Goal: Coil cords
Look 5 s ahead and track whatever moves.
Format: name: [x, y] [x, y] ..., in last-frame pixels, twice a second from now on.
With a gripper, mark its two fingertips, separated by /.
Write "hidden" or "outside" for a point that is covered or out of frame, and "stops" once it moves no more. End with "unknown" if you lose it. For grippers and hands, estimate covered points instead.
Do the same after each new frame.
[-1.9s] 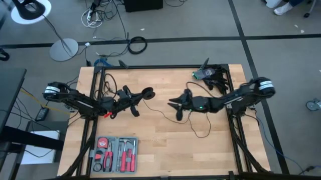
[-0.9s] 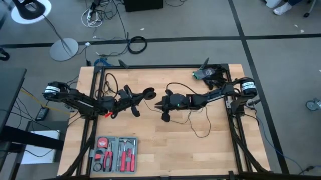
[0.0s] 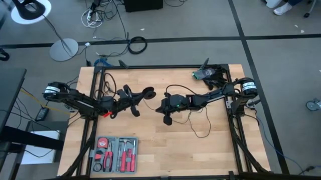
robot's left gripper: [146, 93]/[146, 93] [147, 98]/[147, 98] [147, 100]/[147, 100] [146, 97]/[146, 97] [145, 95]/[145, 95] [145, 94]/[145, 94] [144, 94]/[144, 94] [143, 94]/[143, 94] [144, 97]/[144, 97] [146, 98]/[146, 98] [147, 94]/[147, 94]
robot's right gripper: [156, 111]/[156, 110] [163, 102]/[163, 102] [159, 95]/[159, 95] [151, 96]/[151, 96] [146, 98]/[146, 97] [147, 102]/[147, 102] [152, 106]/[152, 106] [155, 108]/[155, 107] [161, 98]/[161, 98] [157, 91]/[157, 91] [151, 95]/[152, 95]

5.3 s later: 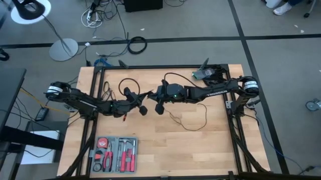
thin black cord: [184, 114] [181, 114] [180, 115] [180, 115] [180, 115] [179, 115] [178, 114] [177, 113] [176, 113] [174, 113] [173, 113]
robot's right gripper: [149, 98]/[150, 97] [150, 99]/[151, 97] [162, 101]/[162, 101] [161, 100]/[162, 98] [159, 103]/[161, 98] [160, 100]/[160, 100] [162, 94]/[162, 94] [151, 94]/[151, 94] [147, 103]/[147, 103] [151, 107]/[152, 105] [158, 105]/[159, 103]

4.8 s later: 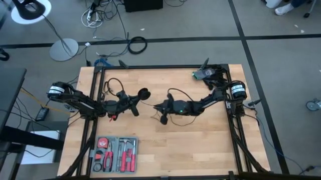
robot's right gripper: [154, 107]/[154, 106] [159, 106]/[160, 103] [158, 107]/[160, 102] [153, 114]/[153, 110] [152, 115]/[153, 110] [151, 113]/[151, 112] [154, 103]/[154, 103] [157, 96]/[157, 96] [152, 94]/[152, 94] [150, 99]/[150, 98] [145, 103]/[145, 101]

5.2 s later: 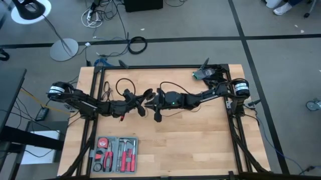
black wire spool: [149, 94] [149, 92] [149, 91] [148, 89] [147, 89] [147, 89] [146, 87] [143, 83] [142, 82] [144, 85] [145, 89]
robot's left gripper: [147, 95]/[147, 95] [147, 94]/[147, 94] [146, 92]/[146, 92] [146, 90]/[146, 90] [145, 90]/[145, 90] [145, 90]/[145, 90] [144, 87]/[144, 87] [142, 84]/[142, 84] [141, 84]/[141, 84] [142, 85]/[142, 85] [143, 90]/[143, 90]
robot's right gripper: [145, 105]/[145, 104] [147, 107]/[147, 105] [152, 111]/[152, 109] [164, 111]/[164, 110] [165, 110]/[165, 110] [159, 108]/[160, 104] [161, 109]/[161, 109] [180, 113]/[180, 113] [187, 111]/[187, 111] [184, 113]/[185, 111] [171, 103]/[172, 101]

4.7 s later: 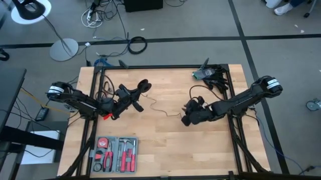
black wire spool: [144, 86] [146, 91] [147, 95] [147, 95] [147, 95] [147, 94] [148, 94] [148, 94] [148, 94] [149, 97] [149, 98]
robot's left gripper: [143, 87]/[143, 87] [144, 93]/[144, 93] [145, 95]/[145, 95] [145, 95]/[145, 95] [145, 95]/[145, 95] [145, 95]/[145, 95] [146, 94]/[146, 94] [146, 93]/[146, 93] [146, 94]/[146, 94] [148, 98]/[148, 98] [147, 98]/[147, 98]
robot's right gripper: [182, 108]/[184, 106] [161, 107]/[162, 104] [160, 101]/[161, 99] [160, 99]/[161, 97] [158, 108]/[158, 102] [156, 106]/[156, 104] [156, 106]/[156, 104] [156, 106]/[156, 104] [156, 105]/[156, 105] [162, 100]/[162, 100] [160, 95]/[161, 95]

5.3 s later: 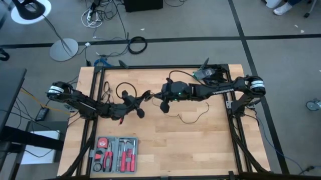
black wire spool: [147, 96] [148, 94] [148, 94] [147, 94] [145, 96] [143, 98] [148, 97] [155, 94] [161, 92] stops
thin black cord: [179, 111] [178, 113] [178, 114] [178, 114] [177, 114] [177, 115] [177, 115] [178, 116] stops
robot's left gripper: [145, 97]/[145, 97] [146, 95]/[146, 95] [147, 94]/[147, 94] [144, 95]/[144, 95] [144, 98]/[144, 98] [139, 99]/[139, 99] [149, 98]/[149, 98] [161, 96]/[161, 96] [161, 93]/[161, 93] stops
robot's right gripper: [155, 96]/[155, 96] [147, 101]/[147, 101] [149, 104]/[149, 104] [152, 106]/[152, 106] [155, 112]/[155, 109] [158, 115]/[158, 112] [167, 110]/[168, 107] [169, 108]/[170, 106] [168, 108]/[169, 105] [166, 111]/[167, 109] [166, 112]/[166, 110]

